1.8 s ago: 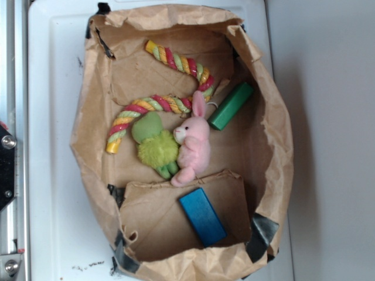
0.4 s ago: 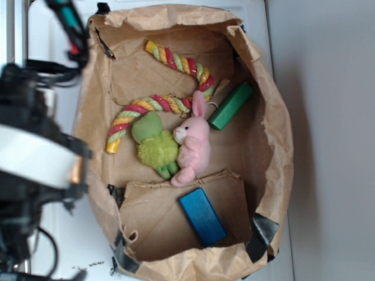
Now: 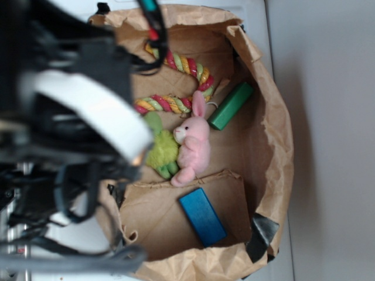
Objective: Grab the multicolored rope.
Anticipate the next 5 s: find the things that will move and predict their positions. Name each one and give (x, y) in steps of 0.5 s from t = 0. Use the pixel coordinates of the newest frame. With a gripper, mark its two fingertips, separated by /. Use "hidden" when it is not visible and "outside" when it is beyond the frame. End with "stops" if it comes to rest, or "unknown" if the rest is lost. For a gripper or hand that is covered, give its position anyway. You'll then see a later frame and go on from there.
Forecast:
black robot gripper: (73, 190)/(114, 105) (138, 171)/(190, 93) (162, 151)/(217, 83) (167, 144)/(223, 80) (168, 145)/(223, 81) (168, 133)/(221, 70) (168, 113)/(219, 53) (165, 107)/(214, 50) (155, 108)/(202, 53) (160, 104)/(206, 51) (143, 98)/(191, 48)

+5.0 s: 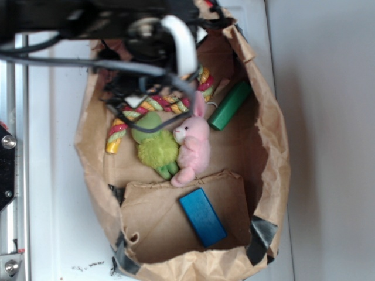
black robot gripper: (143, 98)/(191, 48) (133, 94)/(182, 50) (139, 94)/(186, 51) (144, 94)/(191, 51) (149, 95)/(195, 52) (151, 97)/(196, 56) (153, 100)/(198, 61) (154, 100)/(200, 63) (156, 99)/(201, 63) (157, 98)/(202, 62) (159, 97)/(204, 62)

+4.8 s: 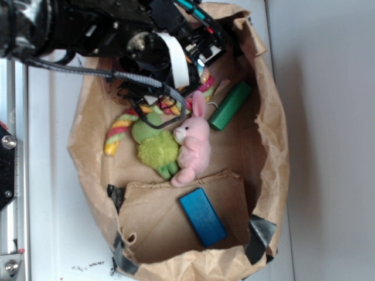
pink plush bunny: (193, 144) (195, 145) (196, 146) (197, 146) (198, 148) stops
black robot gripper: (158, 97)/(203, 62) (160, 97)/(205, 63) (162, 97)/(207, 64) (165, 97)/(208, 65) (172, 93)/(205, 69) (183, 85)/(200, 73) (182, 85)/(198, 73) (183, 85)/(200, 71) (188, 85)/(209, 66) (179, 91)/(211, 66) (164, 102)/(210, 68)

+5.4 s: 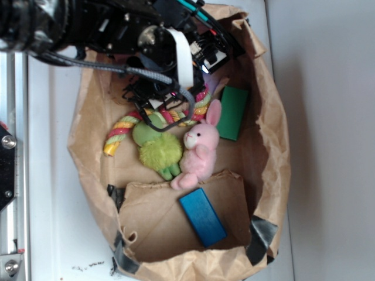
black robot gripper: (162, 101)/(208, 68) (161, 101)/(207, 69) (161, 101)/(207, 69) (161, 100)/(207, 68) (160, 100)/(208, 67) (160, 100)/(208, 66) (162, 100)/(209, 66) (168, 99)/(214, 65) (171, 98)/(218, 64) (172, 100)/(217, 68) (171, 100)/(216, 68)

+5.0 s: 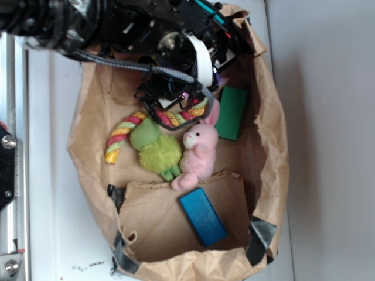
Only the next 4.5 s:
multicolored rope: (165, 107) (165, 107) (165, 107) (165, 108) (165, 108) (164, 107) (168, 99) (166, 90) (165, 100) (164, 110)
green plush toy: (156, 149) (156, 149) (156, 149) (156, 149) (156, 149) (157, 149) (162, 149) (165, 150) (171, 158) (176, 166)
black robot gripper: (171, 100)/(216, 68) (170, 100)/(215, 69) (170, 100)/(213, 70) (178, 96)/(206, 77) (182, 94)/(203, 78) (182, 90)/(202, 74) (186, 79)/(205, 63) (187, 69)/(203, 52) (187, 83)/(204, 64) (188, 97)/(206, 76)

